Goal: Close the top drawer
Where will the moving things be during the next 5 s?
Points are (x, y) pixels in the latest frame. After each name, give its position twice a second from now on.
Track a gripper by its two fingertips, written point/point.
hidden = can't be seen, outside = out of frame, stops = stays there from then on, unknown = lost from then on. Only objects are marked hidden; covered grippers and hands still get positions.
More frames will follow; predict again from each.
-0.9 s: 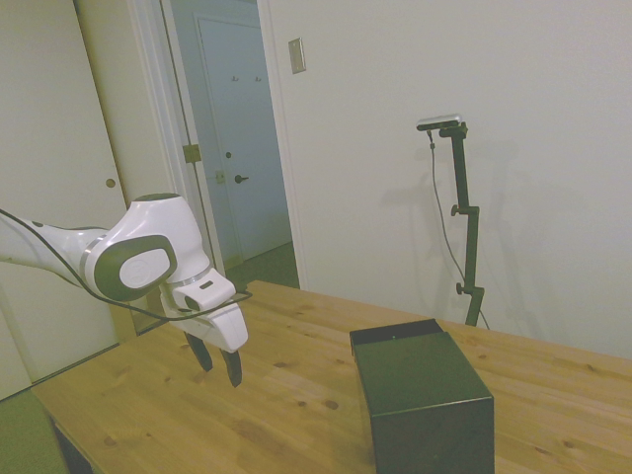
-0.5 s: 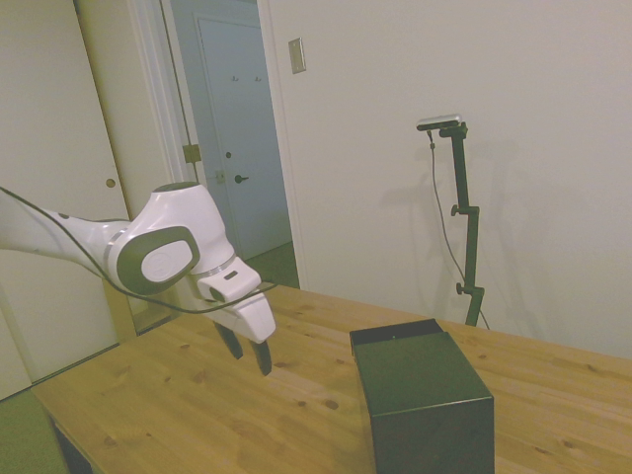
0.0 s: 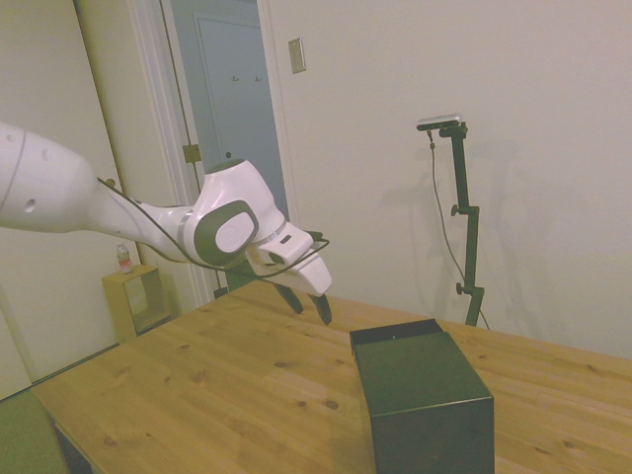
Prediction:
gripper: (324, 322)/(299, 312) (365, 308)/(340, 299) (367, 312)/(344, 304) (364, 314)/(346, 308) (360, 312)/(352, 310) (361, 315)/(361, 315) (359, 317)/(359, 317) (355, 319)/(355, 319) (359, 325)/(359, 325) (359, 330)/(359, 330) (357, 332)/(357, 332)

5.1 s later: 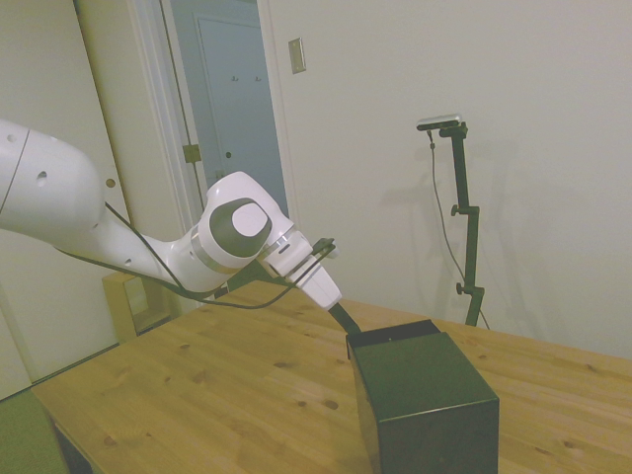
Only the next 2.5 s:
black top drawer: (392, 339) (392, 341) (393, 343) (394, 345) (396, 349) (397, 352)
gripper: (357, 334)/(357, 334) (368, 330)/(368, 330) (371, 329)/(371, 329) (366, 336)/(366, 336) (362, 342)/(362, 342) (356, 346)/(356, 346)

